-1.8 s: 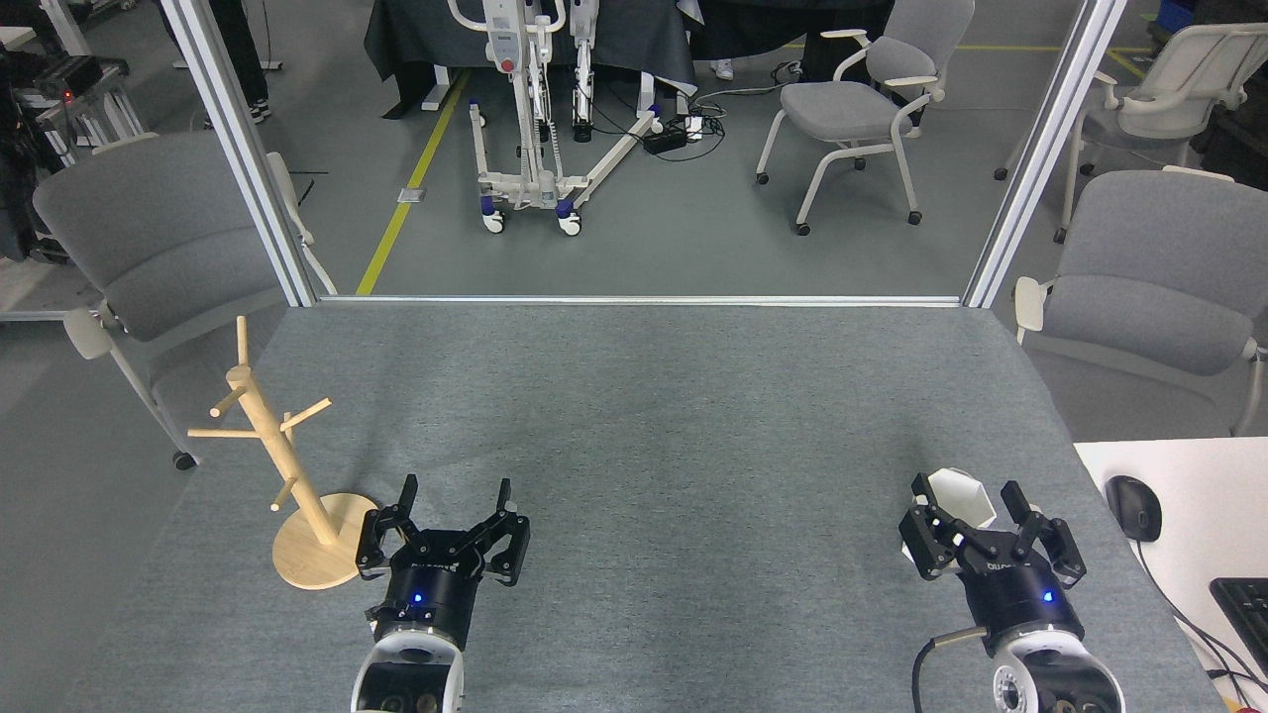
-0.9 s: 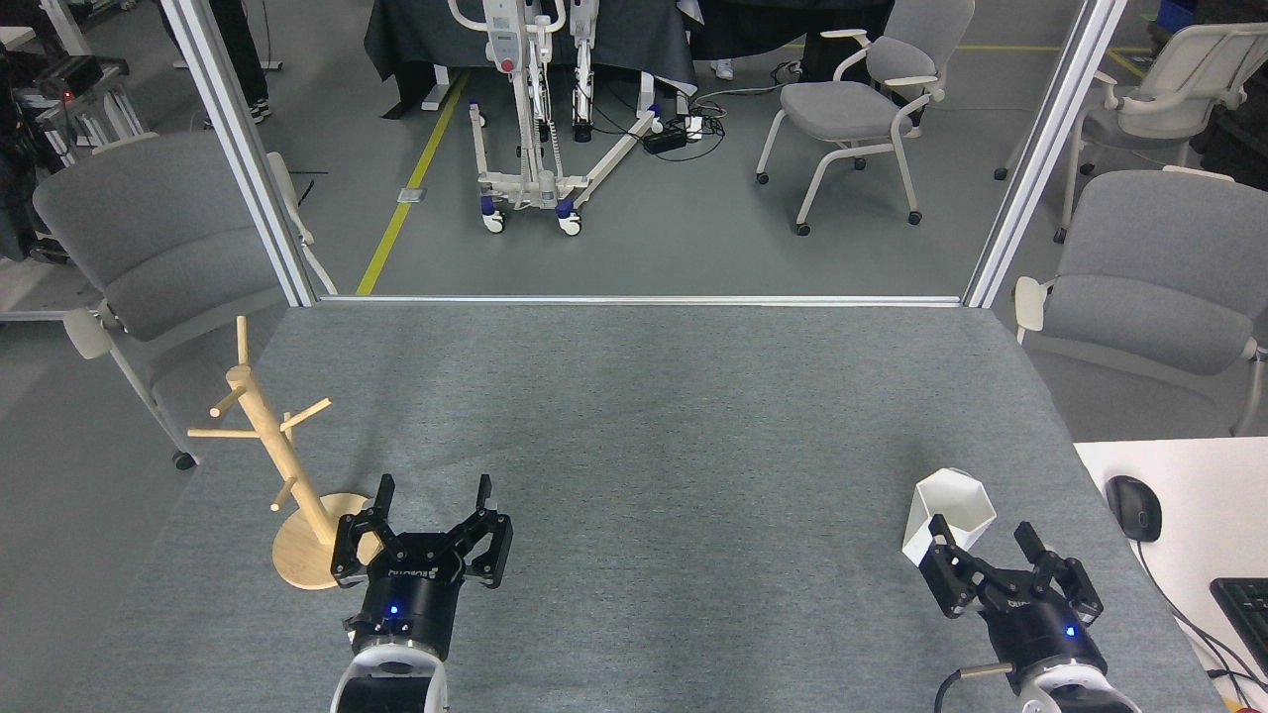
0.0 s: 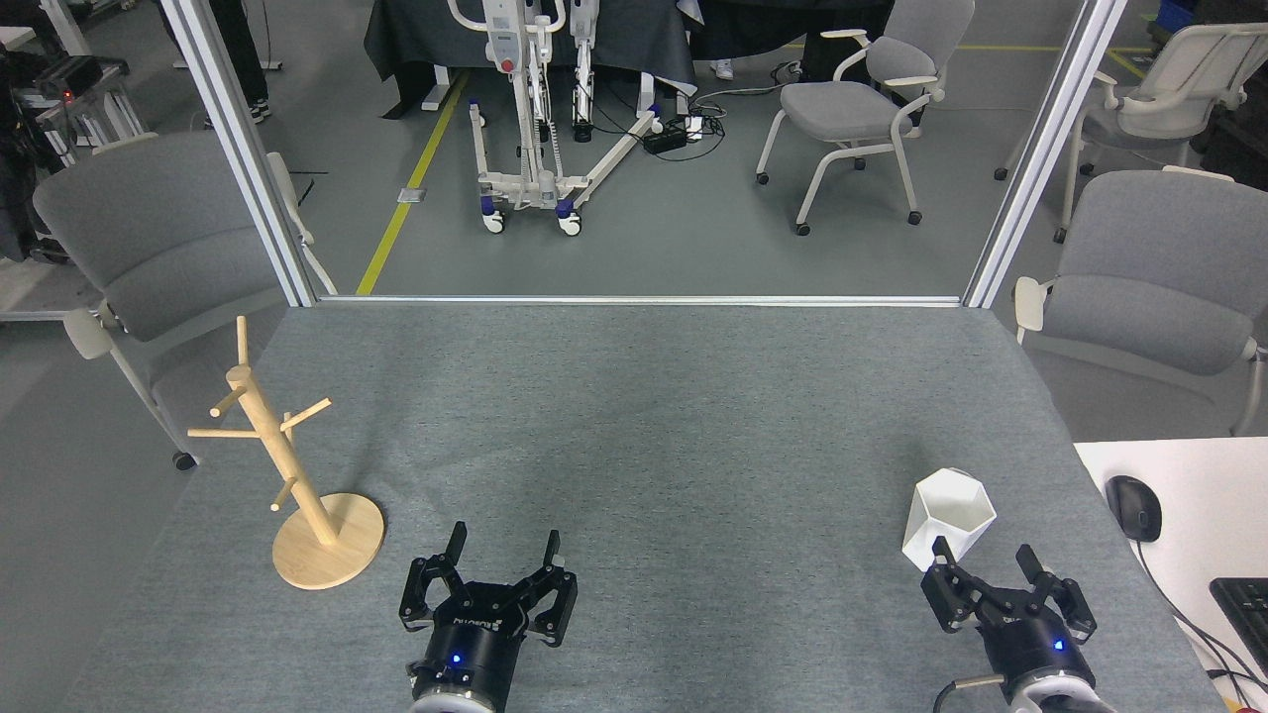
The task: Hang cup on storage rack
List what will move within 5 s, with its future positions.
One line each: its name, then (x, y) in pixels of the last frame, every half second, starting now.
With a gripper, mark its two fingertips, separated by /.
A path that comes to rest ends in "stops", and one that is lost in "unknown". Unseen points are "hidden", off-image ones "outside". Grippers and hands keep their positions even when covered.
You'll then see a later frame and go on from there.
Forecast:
white hexagonal cup: (947, 519) (947, 519) (947, 519) (947, 519) (947, 519) (947, 519) (947, 519) (945, 518) (948, 496) (978, 433) (932, 388)
robot's left gripper: (469, 523)/(554, 531) (470, 529)/(554, 537) (472, 526)/(556, 534) (468, 535)/(551, 540) (468, 526)/(551, 532) (462, 519)/(545, 525) (444, 471)/(528, 474) (445, 464)/(529, 467) (429, 469)/(513, 470) (420, 467)/(505, 477) (503, 505)/(580, 554)
robot's right gripper: (1021, 552)/(943, 545) (1005, 535)/(928, 529) (1002, 529)/(926, 522) (1002, 523)/(926, 515) (998, 508)/(923, 501) (990, 503)/(917, 497) (983, 505)/(909, 500) (963, 500)/(918, 497) (958, 490)/(929, 488) (1000, 415)/(966, 414) (956, 363)/(918, 360)

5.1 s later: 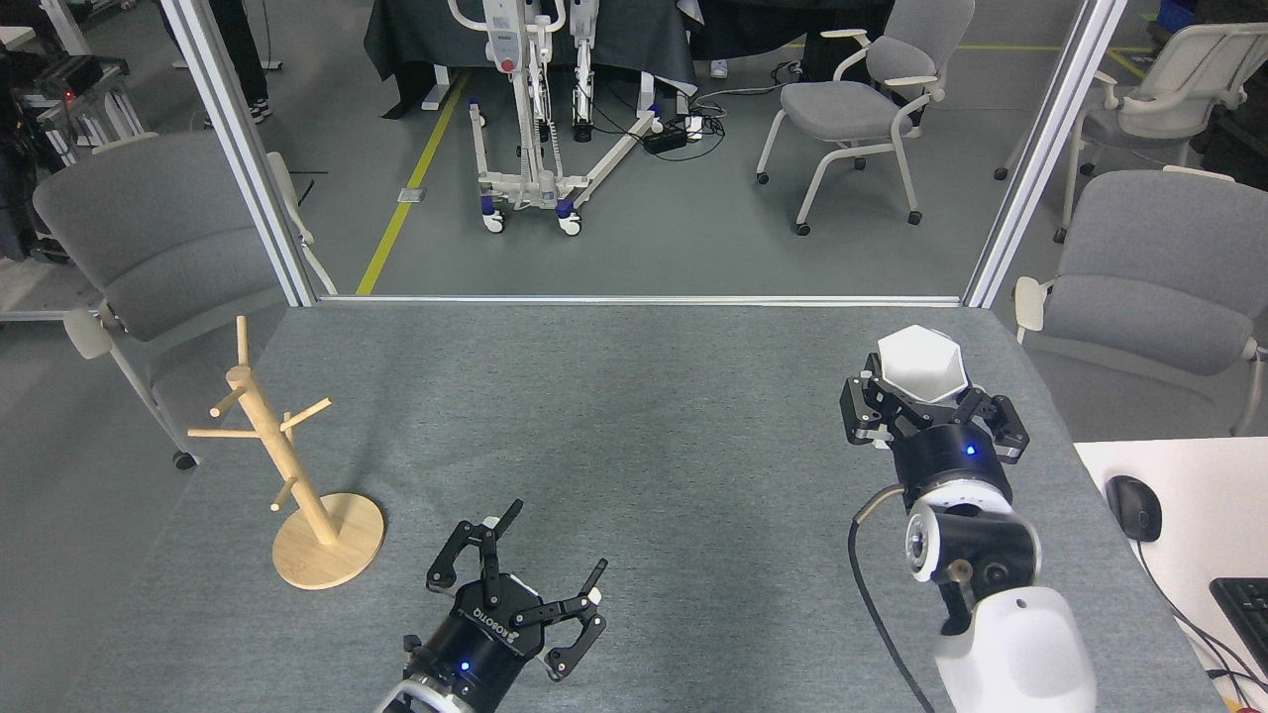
white hexagonal cup: (917, 380) (859, 405) (803, 425) (767, 431) (758, 433) (758, 442) (764, 445) (758, 444) (757, 442) (738, 450) (725, 459)
robot's left gripper: (532, 504)/(607, 559) (634, 471)/(696, 542) (713, 464)/(769, 542) (731, 447)/(784, 525) (737, 428)/(790, 502) (741, 443)/(795, 514) (749, 449)/(805, 518) (735, 441)/(795, 503) (726, 440)/(777, 492) (708, 433)/(772, 489) (742, 465)/(742, 465)
robot's right gripper: (937, 368)/(899, 363) (884, 399)/(844, 391) (824, 415)/(786, 408) (782, 419)/(745, 413) (770, 425)/(736, 419) (772, 439)/(739, 431) (779, 442)/(745, 434) (776, 440)/(741, 434) (782, 440)/(748, 434) (753, 451)/(722, 446) (738, 467)/(708, 462)

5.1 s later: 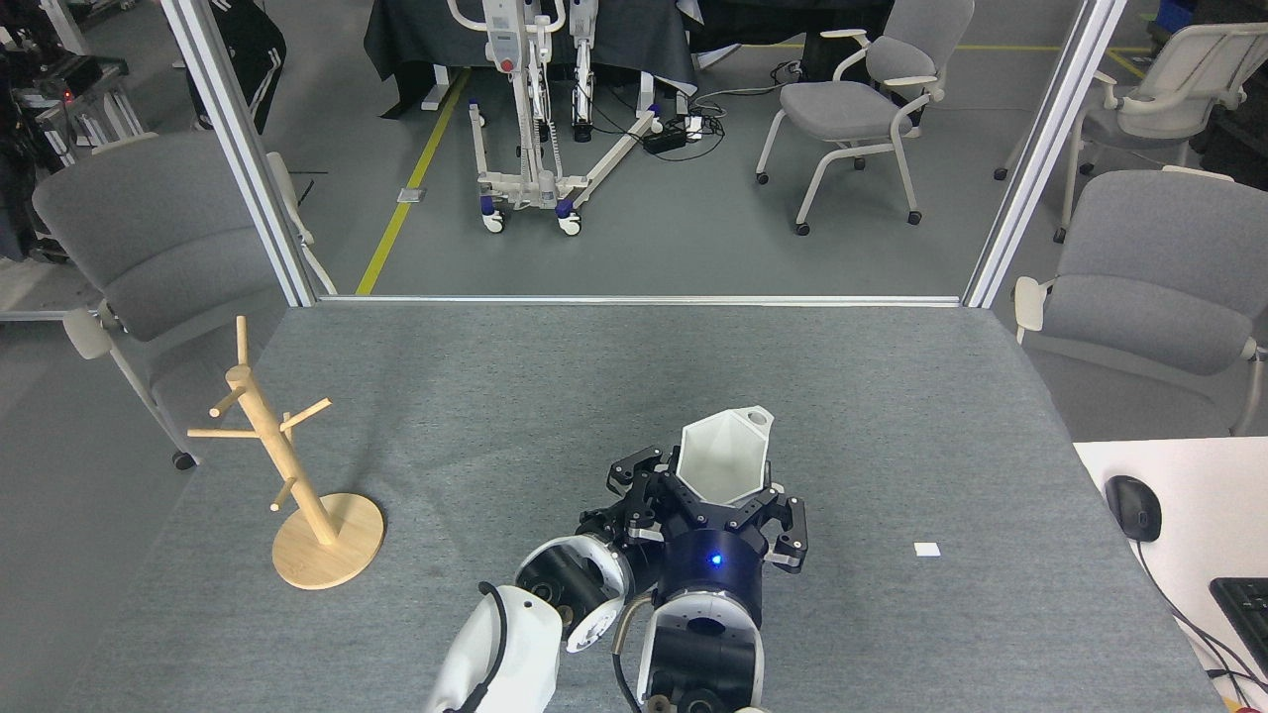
white hexagonal cup: (723, 461) (712, 458) (706, 444) (689, 449) (675, 435) (632, 394) (613, 440) (496, 499) (302, 603) (130, 563) (89, 502)
robot's left gripper: (741, 467)/(741, 467) (738, 471)/(738, 471) (724, 458)/(724, 458) (715, 472)/(715, 472) (696, 461)/(696, 461) (661, 405)/(661, 405) (646, 451)/(646, 451) (533, 503)/(533, 503) (348, 592)/(348, 592) (169, 560)/(169, 560) (122, 502)/(122, 502)
robot's right gripper: (739, 468)/(707, 463) (767, 484)/(675, 471) (773, 455)/(677, 444) (760, 480)/(664, 473) (735, 497)/(637, 490) (733, 450)/(625, 435) (830, 416)/(718, 381) (1057, 422)/(967, 405) (1052, 527)/(967, 526) (1058, 525)/(969, 517) (1027, 508)/(939, 498)

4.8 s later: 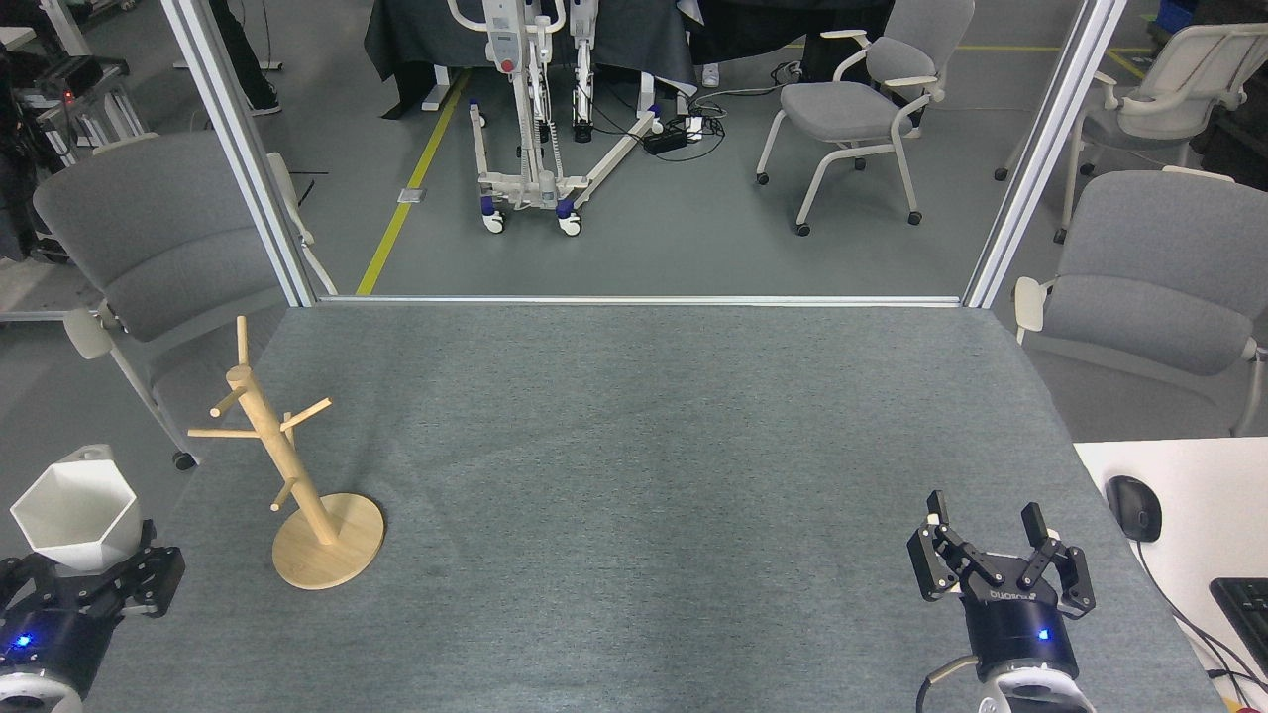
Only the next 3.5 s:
white hexagonal cup: (81, 513) (105, 479) (148, 466) (181, 467) (208, 473) (227, 483) stops
robot's left gripper: (120, 514)/(120, 514) (140, 484)/(140, 484) (177, 473)/(177, 473) (205, 472)/(205, 472) (174, 478)/(261, 490) (190, 500)/(277, 509) (210, 527)/(294, 534) (377, 482)/(454, 486)
robot's right gripper: (1029, 508)/(941, 498) (1031, 495)/(943, 484) (1031, 489)/(943, 478) (1019, 476)/(932, 465) (1024, 466)/(937, 454) (1020, 459)/(934, 448) (1016, 451)/(931, 440) (943, 495)/(861, 495)

